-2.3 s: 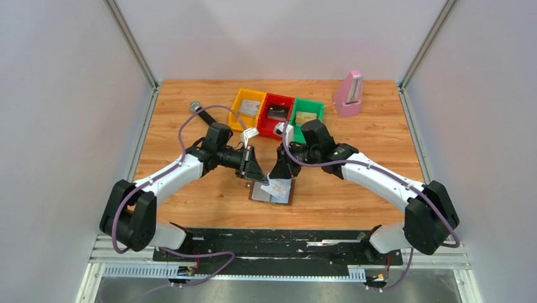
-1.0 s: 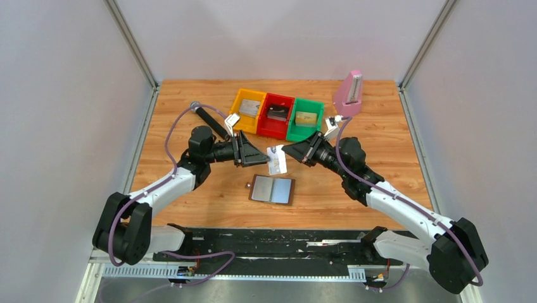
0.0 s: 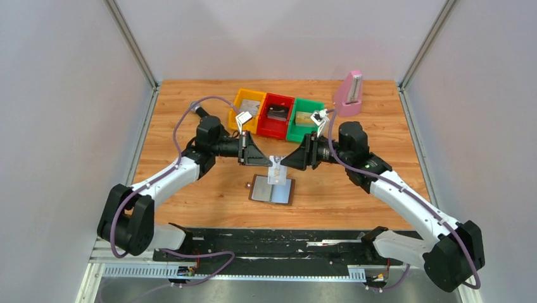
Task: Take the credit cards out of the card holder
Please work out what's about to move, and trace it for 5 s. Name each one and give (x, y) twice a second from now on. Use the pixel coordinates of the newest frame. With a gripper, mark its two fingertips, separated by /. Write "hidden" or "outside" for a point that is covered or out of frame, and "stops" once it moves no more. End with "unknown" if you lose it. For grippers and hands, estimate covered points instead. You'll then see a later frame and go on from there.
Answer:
silver-white credit card: (277, 171) (276, 184) (276, 182) (276, 177) (279, 164) (283, 152) (283, 148) (280, 141) (259, 122) (246, 108) (247, 101)
robot's left gripper: (272, 164)/(272, 164) (274, 176)/(274, 176) (273, 179)/(273, 179) (263, 164)/(265, 163) (258, 160)/(262, 157) (268, 157)/(270, 153) (272, 151)/(272, 151) (271, 142)/(271, 142) (248, 117)/(248, 117) (235, 102)/(235, 102) (238, 97)/(238, 97)
robot's right gripper: (281, 161)/(286, 158) (278, 170)/(282, 166) (278, 172)/(278, 172) (280, 163)/(280, 163) (287, 152)/(288, 152) (295, 142)/(295, 142) (296, 143)/(296, 143) (300, 146)/(302, 148) (300, 154)/(312, 157) (298, 160)/(313, 161) (295, 157)/(312, 158)

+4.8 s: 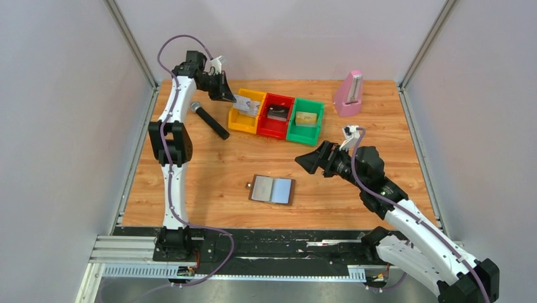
robot's left gripper: (236, 100)/(236, 100) (240, 96)/(240, 96) (243, 98)/(243, 98) (244, 97)/(244, 97) (246, 98)/(247, 97) (245, 95)/(249, 93) (239, 90)/(245, 88) (243, 129)/(250, 127) (244, 168)/(253, 166) (246, 181)/(255, 180) (249, 186)/(254, 185)
robot's right gripper: (296, 158)/(312, 159) (295, 156)/(313, 158) (295, 152)/(314, 154) (296, 149)/(315, 151) (297, 147)/(317, 149) (297, 147)/(317, 149) (298, 148)/(318, 152) (296, 160)/(314, 164) (298, 171)/(315, 176) (297, 173)/(314, 177) (295, 175)/(312, 180)

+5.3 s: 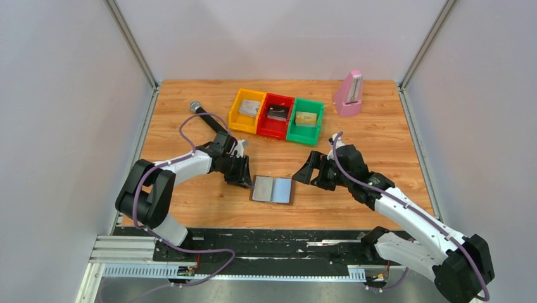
brown card holder: (272, 190) (280, 191) (283, 188) (283, 188) (282, 188) stops
robot's left gripper: (247, 186)/(253, 186) (255, 189)/(255, 189) (257, 186)/(257, 186) (257, 186)/(257, 186) (257, 187)/(257, 187) (257, 187)/(257, 187) (254, 190)/(254, 190) (250, 187)/(256, 186) (260, 182)/(261, 182) (262, 188)/(262, 188) (262, 191)/(262, 191)
robot's right gripper: (293, 177)/(310, 182) (284, 183)/(301, 187) (268, 188)/(286, 189) (267, 192)/(283, 192) (267, 192)/(283, 192) (271, 190)/(288, 190) (275, 189)/(296, 189) (282, 180)/(290, 180) (279, 181)/(284, 181) (277, 183)/(281, 183) (277, 186)/(280, 187)

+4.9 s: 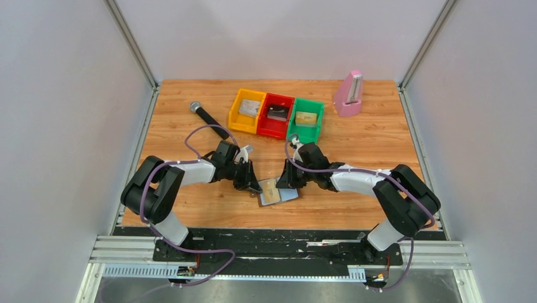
gold credit card: (271, 191) (271, 191) (271, 191) (272, 193) (275, 193) (280, 193) (289, 191) (286, 195) (282, 201) (284, 199) (288, 195)
robot's left gripper: (262, 191)/(262, 191) (262, 191)/(262, 191) (262, 192)/(262, 192) (263, 192)/(263, 192) (263, 192)/(263, 192) (264, 192)/(264, 192) (262, 192)/(265, 192) (266, 178)/(271, 178) (276, 187)/(280, 187) (282, 189)/(282, 189) (286, 180)/(286, 180)
robot's right gripper: (277, 185)/(280, 185) (276, 188)/(279, 188) (277, 188)/(277, 189) (279, 191)/(280, 191) (280, 190)/(281, 190) (285, 190)/(286, 190) (294, 189)/(295, 189) (290, 191)/(291, 190) (287, 197)/(287, 197) (287, 197)/(287, 197) (288, 182)/(296, 180)

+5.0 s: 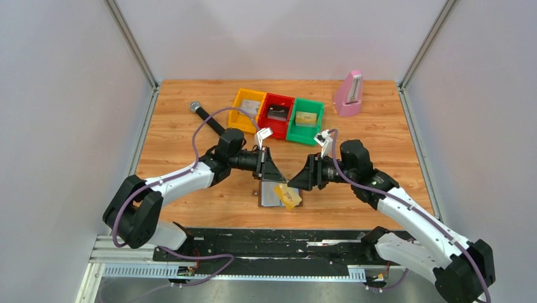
gold credit card: (288, 196) (292, 175) (292, 165) (291, 163) (299, 153) (308, 131) (309, 117) stops
robot's left gripper: (286, 181)/(286, 181) (286, 162)/(286, 162) (283, 154)/(283, 154) (281, 154)/(282, 154) (271, 159)/(280, 155) (259, 162)/(276, 163) (252, 175)/(270, 179) (249, 173)/(267, 179) stops
robot's right gripper: (288, 184)/(295, 181) (296, 176)/(304, 178) (298, 172)/(302, 174) (299, 171)/(299, 171) (305, 162)/(306, 163) (319, 135)/(320, 135) (318, 119)/(319, 120) (314, 120)/(315, 121) (312, 118)/(313, 118) stops

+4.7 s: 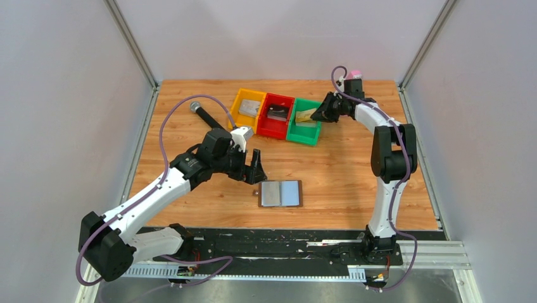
robot's left gripper: (248, 172)/(266, 178) (241, 172)/(261, 176) (237, 179)/(257, 181) (244, 192)/(260, 193) (253, 193)/(261, 193) (260, 195)/(260, 195) (264, 192)/(264, 192) (263, 193)/(263, 193) (263, 193)/(263, 193) stops
robot's right gripper: (313, 116)/(315, 118) (317, 113)/(320, 115) (323, 106)/(326, 108) (312, 143)/(317, 145) (294, 171)/(300, 172) (276, 190)/(287, 190) (271, 193)/(285, 191) (272, 194)/(284, 192) (276, 193)/(289, 192) (283, 192)/(296, 191) (289, 184)/(302, 184)

